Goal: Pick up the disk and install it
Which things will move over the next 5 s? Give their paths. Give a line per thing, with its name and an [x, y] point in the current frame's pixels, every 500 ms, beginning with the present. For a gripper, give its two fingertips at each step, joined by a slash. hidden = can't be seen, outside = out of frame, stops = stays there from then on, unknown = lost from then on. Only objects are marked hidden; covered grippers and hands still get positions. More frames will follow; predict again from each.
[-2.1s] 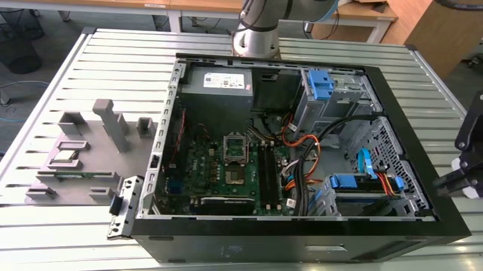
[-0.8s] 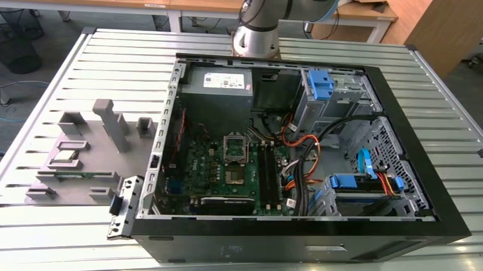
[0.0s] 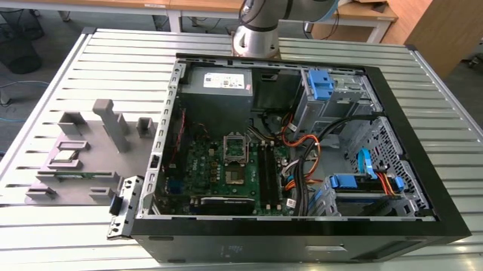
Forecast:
gripper: outside outside [480, 144]/outside [470, 146]/[473, 153] [466, 149]/[469, 156] [459, 154]/[462, 160] [455, 157]/[457, 164] [454, 157]/[457, 163] [446, 154]/[449, 160] [440, 158]/[442, 164] [436, 160]/[439, 166]

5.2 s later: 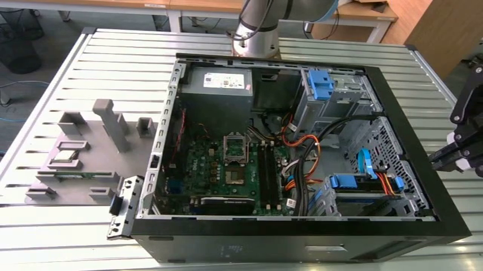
gripper: [436, 160]/[439, 166] [432, 164]/[434, 169] [427, 168]/[429, 173] [425, 169]/[427, 174] [421, 172]/[423, 177] [416, 175]/[418, 181] [412, 179]/[413, 184] [408, 182]/[409, 187] [404, 185]/[405, 190] [401, 185]/[403, 190] [399, 187]/[401, 192]

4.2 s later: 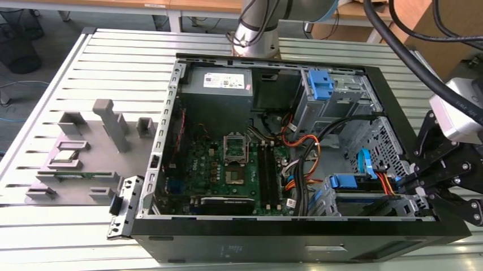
gripper: [403, 185]/[404, 190] [401, 185]/[402, 191] [400, 188]/[401, 193] [396, 190]/[398, 195] [396, 191]/[397, 196] [395, 189]/[397, 197] [394, 186]/[398, 200] [392, 187]/[396, 201] stops

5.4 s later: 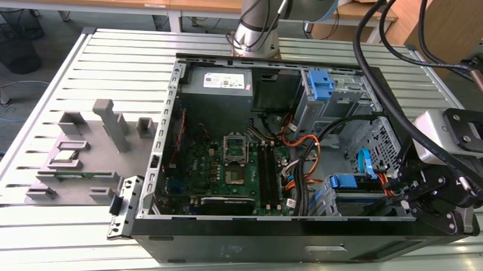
multicoloured power cable with black connector: [381, 193] [381, 193] [380, 193] [380, 193] [380, 193] [381, 192] [382, 191] [382, 189] [381, 185] [379, 181] [377, 179]
gripper: [389, 188]/[392, 202] [389, 188]/[392, 202] [389, 190]/[392, 201] [390, 193]/[391, 198] [391, 192]/[392, 196] [393, 190]/[394, 195] [393, 189]/[394, 194] [394, 189]/[395, 193] [390, 183]/[392, 188] [390, 181]/[391, 186] [388, 177]/[389, 182]

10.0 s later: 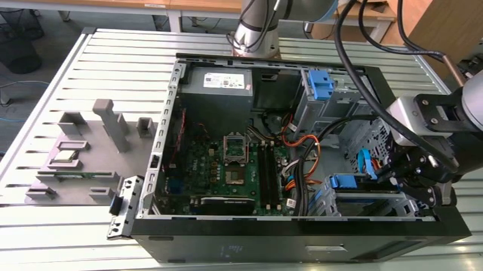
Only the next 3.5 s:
gripper: [381, 176]/[382, 180] [381, 176]/[382, 180] [380, 173]/[383, 182] [384, 170]/[387, 179] [387, 167]/[390, 175] [385, 163]/[388, 172] stops

